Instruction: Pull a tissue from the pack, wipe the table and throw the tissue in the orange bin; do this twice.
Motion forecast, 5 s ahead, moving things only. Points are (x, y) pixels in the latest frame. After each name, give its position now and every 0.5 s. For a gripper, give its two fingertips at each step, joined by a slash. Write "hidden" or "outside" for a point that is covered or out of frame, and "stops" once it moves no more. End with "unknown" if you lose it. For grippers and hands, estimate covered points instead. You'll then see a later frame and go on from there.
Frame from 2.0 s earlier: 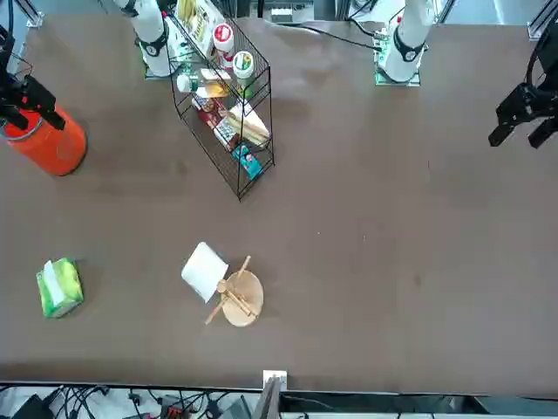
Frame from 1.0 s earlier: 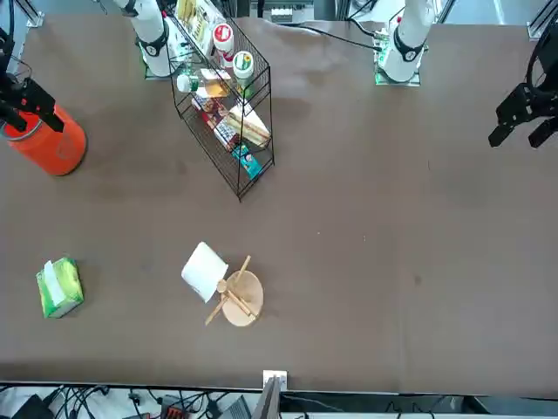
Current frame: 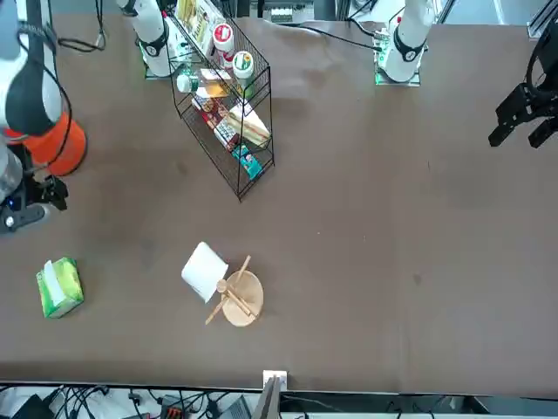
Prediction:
white tissue: (53, 282) (53, 282) (53, 282) (53, 282) (53, 282) (53, 282) (53, 282) (53, 282) (53, 282) (48, 285) (37, 283)
left gripper: (65, 208)/(45, 206) (66, 230)/(48, 234) (68, 253)/(51, 262) (70, 258)/(54, 267) (70, 260)/(54, 268) (69, 261)/(54, 269) (69, 265)/(56, 271) (65, 267)/(58, 271) (61, 268)/(58, 270) (54, 266)/(51, 268) (32, 262)/(30, 264)

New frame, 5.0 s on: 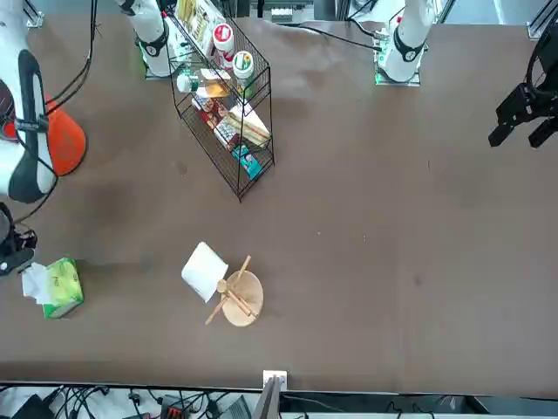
white tissue: (37, 283) (51, 254) (81, 223) (108, 204) (126, 188) (145, 173) (158, 164) (166, 162) (174, 160) stops
left gripper: (32, 262)/(30, 264) (44, 235)/(41, 237) (71, 203)/(69, 205) (99, 181)/(97, 184) (119, 169)/(118, 172) (139, 158)/(138, 160) (153, 150)/(152, 153) (161, 146)/(160, 149) (169, 142)/(168, 145) stops

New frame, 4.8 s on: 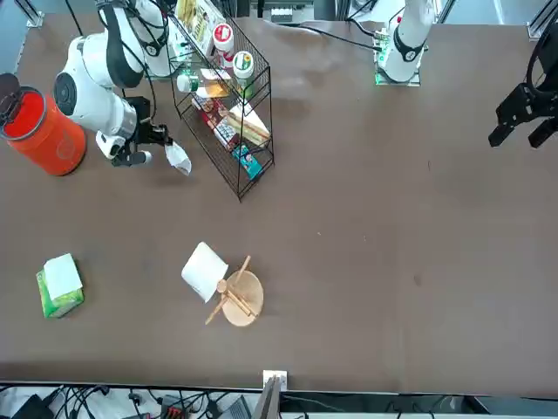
white tissue: (178, 158) (179, 161) (180, 162) (180, 164) (179, 166) (179, 166) (180, 167) (180, 167) stops
left gripper: (172, 141)/(171, 144) (172, 148)/(172, 151) (173, 155)/(172, 157) (171, 160)/(170, 163) (170, 166)/(169, 168) (171, 167)/(170, 169) (172, 167)/(171, 170) (174, 166)/(173, 169) (178, 165)/(177, 168) (183, 164)/(183, 167) (187, 163)/(187, 166)

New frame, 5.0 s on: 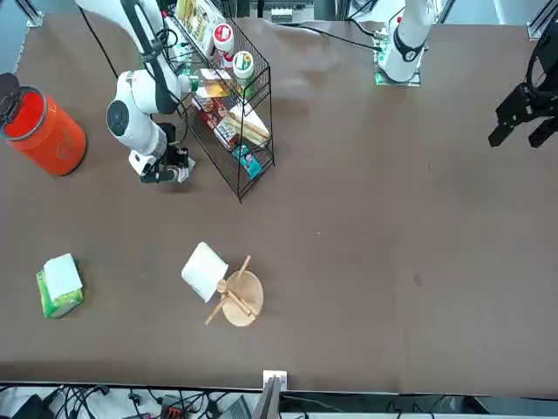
white tissue: (184, 168) (184, 168) (184, 168) (184, 170) (182, 170) (177, 171) (167, 172) (143, 168) (107, 159) (66, 149) (34, 132)
left gripper: (187, 163)/(187, 166) (188, 164)/(187, 167) (188, 164)/(187, 167) (189, 167)/(188, 170) (184, 172)/(183, 175) (172, 176)/(171, 179) (156, 175)/(156, 177) (132, 161)/(131, 164) (96, 145)/(95, 148) (54, 127)/(53, 130) outside

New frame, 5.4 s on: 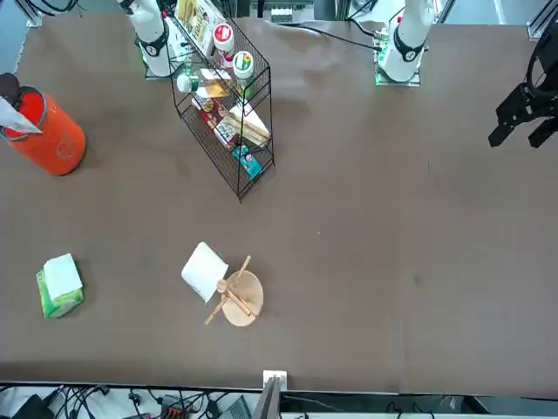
white tissue: (13, 117) (10, 104) (12, 103) (14, 102) hidden hidden hidden hidden hidden hidden hidden
left gripper: outside outside outside outside outside outside outside outside (22, 177)/(5, 175) (37, 224)/(15, 222) (47, 259)/(28, 261)

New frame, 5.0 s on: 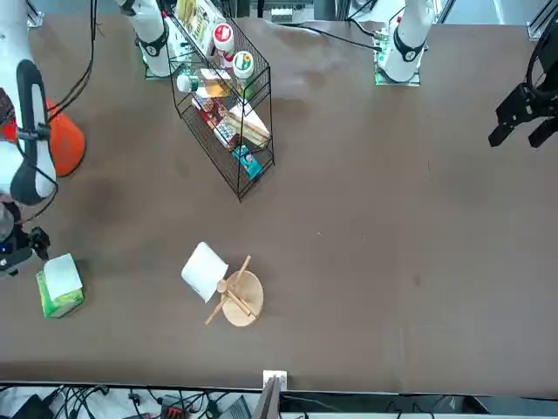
left gripper: (47, 259)/(28, 261) (58, 277)/(39, 280) (65, 281)/(40, 295) (62, 283)/(37, 297) (63, 285)/(38, 299) (67, 285)/(44, 298) (67, 286)/(47, 297) (64, 288)/(52, 294) (61, 289)/(54, 293) stops

